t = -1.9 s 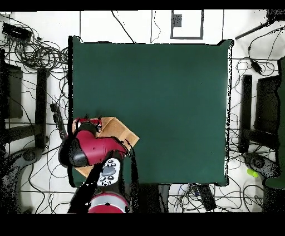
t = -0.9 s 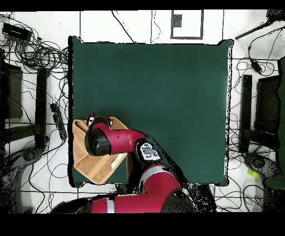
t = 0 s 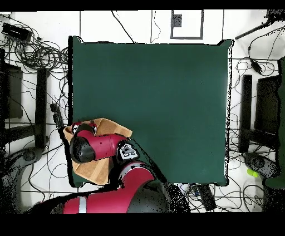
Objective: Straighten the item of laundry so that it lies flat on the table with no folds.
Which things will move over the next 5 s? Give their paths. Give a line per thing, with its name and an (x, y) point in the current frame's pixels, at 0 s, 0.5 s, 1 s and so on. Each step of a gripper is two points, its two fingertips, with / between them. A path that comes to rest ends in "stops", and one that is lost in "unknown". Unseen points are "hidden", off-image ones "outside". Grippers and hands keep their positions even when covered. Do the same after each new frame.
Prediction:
gripper: (81, 120)/(89, 121) (80, 119)/(89, 120) (78, 119)/(86, 119) (78, 119)/(87, 119) (83, 113)/(92, 114) (94, 103)/(103, 105) (75, 107)/(84, 107) (65, 124)/(75, 124) (79, 132)/(88, 131) (85, 138)/(94, 137) (83, 144)/(91, 142)

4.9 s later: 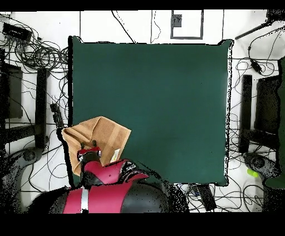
gripper: (83, 143)/(91, 142) (83, 144)/(91, 142) (83, 144)/(91, 142) (83, 144)/(91, 142) (83, 143)/(91, 142) (83, 142)/(91, 141) (83, 141)/(91, 140) (82, 138)/(91, 139) (82, 137)/(90, 139) (82, 137)/(90, 138) (82, 135)/(89, 136)

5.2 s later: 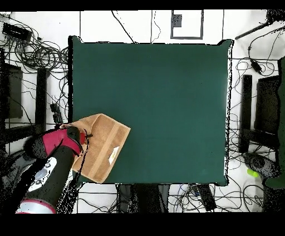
tan towel: (94, 146) (95, 139) (94, 117) (94, 114) (95, 114) stops
gripper: (81, 135)/(89, 135) (81, 125)/(89, 125) (82, 102)/(90, 101) (82, 101)/(90, 99) (84, 101)/(92, 99) (98, 88)/(106, 86) (106, 71)/(115, 71) (95, 42)/(105, 43) (81, 42)/(91, 43) (96, 60)/(106, 61) (90, 76)/(100, 76)

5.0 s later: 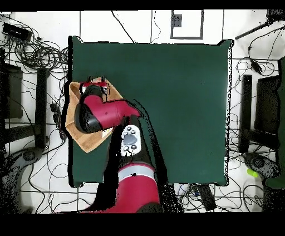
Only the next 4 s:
tan towel: (96, 112) (96, 112) (96, 112) (96, 112) (96, 112) (96, 112) (95, 110) (93, 103) (90, 87)
gripper: (90, 77)/(99, 77) (60, 89)/(69, 87) (64, 96)/(74, 94) (79, 101)/(88, 98) (87, 106)/(95, 104) (88, 109)/(96, 106) (87, 108)/(95, 105) (84, 97)/(92, 96) (79, 82)/(88, 81)

